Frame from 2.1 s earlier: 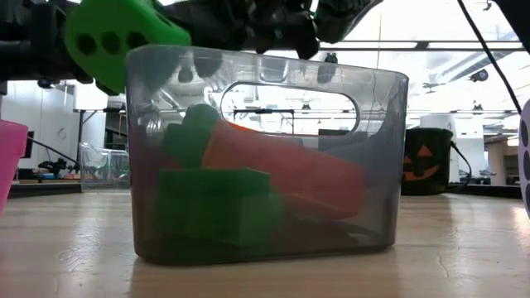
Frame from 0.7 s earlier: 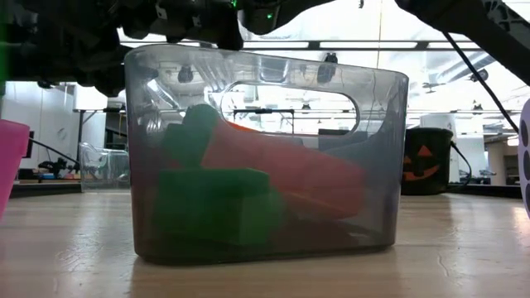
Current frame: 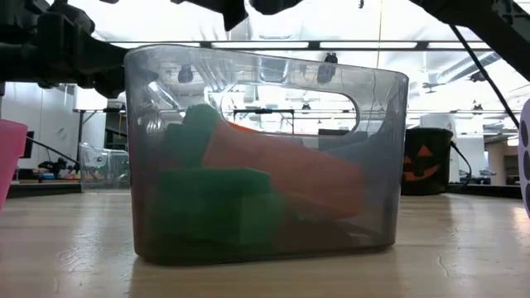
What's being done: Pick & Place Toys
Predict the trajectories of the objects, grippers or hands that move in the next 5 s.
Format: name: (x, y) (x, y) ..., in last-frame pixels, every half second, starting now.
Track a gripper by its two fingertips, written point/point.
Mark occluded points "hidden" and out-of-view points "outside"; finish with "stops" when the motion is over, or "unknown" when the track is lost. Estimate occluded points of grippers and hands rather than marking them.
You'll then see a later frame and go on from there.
purple foam die: (527, 157) (527, 157) (527, 157) (527, 157) (527, 157) (527, 157) (527, 157) (523, 163) (507, 139) (470, 77) (348, 14)
robot's right gripper: outside outside/(110, 5) (239, 36)/(236, 52) (396, 24)/(379, 54) (486, 17)/(451, 56) outside outside outside outside outside outside

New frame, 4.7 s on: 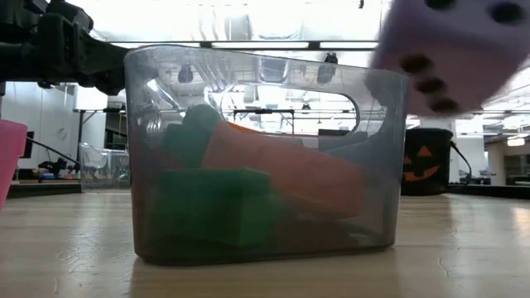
purple foam die: (451, 46) (295, 4) (207, 3) (419, 106) hidden (528, 117) (528, 156) stops
robot's left gripper: (153, 72)/(141, 57) (153, 71)/(141, 56) (153, 67)/(140, 51) (153, 68)/(138, 50) (153, 74)/(138, 57) (153, 74)/(138, 57) (153, 73)/(137, 55) (153, 81)/(137, 63) (153, 85)/(137, 68) (154, 79)/(137, 65) (154, 76)/(138, 61)
robot's right gripper: outside outside outside outside outside outside outside outside outside/(487, 7) outside outside

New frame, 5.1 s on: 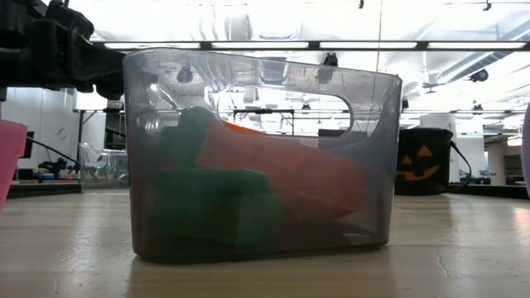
purple foam die: (528, 156) (524, 151) (520, 147) (513, 140) (454, 115) (321, 71) (187, 28) (92, 9) (54, 26) (17, 43) (20, 53)

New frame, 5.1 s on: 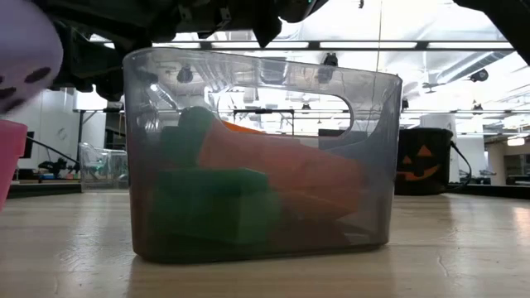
purple foam die: (21, 56) (5, 93) (5, 93) (5, 93) (5, 93) (5, 93) (5, 93) (5, 93) (4, 97) stops
translucent gray bin of toy blocks: (260, 156) (260, 156) (260, 156) (260, 156) (260, 156) (260, 156) (260, 156) (254, 143) (184, 167) (167, 174) (167, 174)
robot's left gripper: (154, 76)/(137, 59) (154, 77)/(137, 61) (154, 80)/(137, 64) (154, 87)/(138, 70) (165, 122)/(156, 107) (191, 152)/(187, 145) (200, 177)/(195, 176) (201, 194)/(197, 202) (199, 173)/(206, 186) (208, 176)/(213, 185) (218, 167)/(225, 170)
robot's right gripper: outside outside outside (183, 22)/(181, 40) (279, 55)/(275, 67) (311, 73)/(304, 84) (310, 88)/(304, 96) stops

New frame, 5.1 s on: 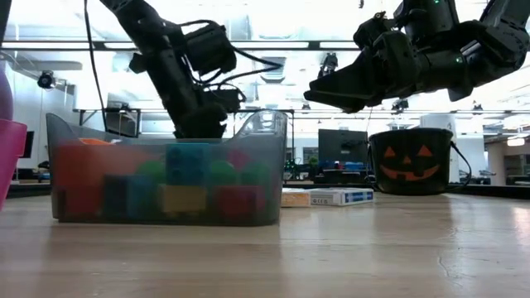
robot's left gripper: (217, 172)/(225, 173) (212, 176)/(228, 175) (208, 178)/(224, 177) (204, 182)/(219, 181) (210, 179)/(222, 179) (208, 182)/(221, 181) (209, 183)/(224, 181) (206, 204)/(219, 208) (210, 193)/(220, 197) (221, 184)/(231, 187) (255, 162)/(266, 156)
robot's right gripper: (309, 89)/(304, 97) (309, 89)/(304, 98) (309, 89)/(304, 98) (309, 89)/(304, 98) (309, 89)/(304, 98) (310, 89)/(304, 98) (310, 89)/(304, 98) (309, 89)/(304, 98) (310, 92)/(305, 101) (310, 92)/(305, 101) (310, 100)/(304, 108)

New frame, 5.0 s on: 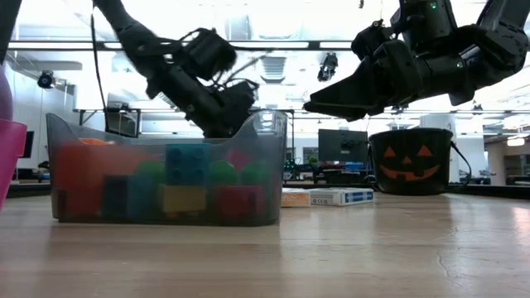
small white box: hidden hidden (181, 121) (166, 134) hidden hidden hidden hidden hidden hidden hidden
robot's left gripper: (255, 162)/(266, 156) (221, 118)/(231, 110) (174, 121)/(191, 118) (155, 150)/(174, 148) (157, 164)/(178, 163) (169, 149)/(187, 143) (194, 111)/(199, 95) (200, 94)/(192, 73) (196, 100)/(183, 79) stops
robot's right gripper: (310, 100)/(304, 108) (309, 97)/(303, 106) (309, 96)/(303, 105) (309, 96)/(303, 105) (309, 96)/(303, 105) (309, 98)/(304, 106) (310, 117)/(305, 122) (333, 157)/(318, 154) (380, 193)/(351, 184) (372, 177)/(341, 169) (359, 181)/(324, 172)

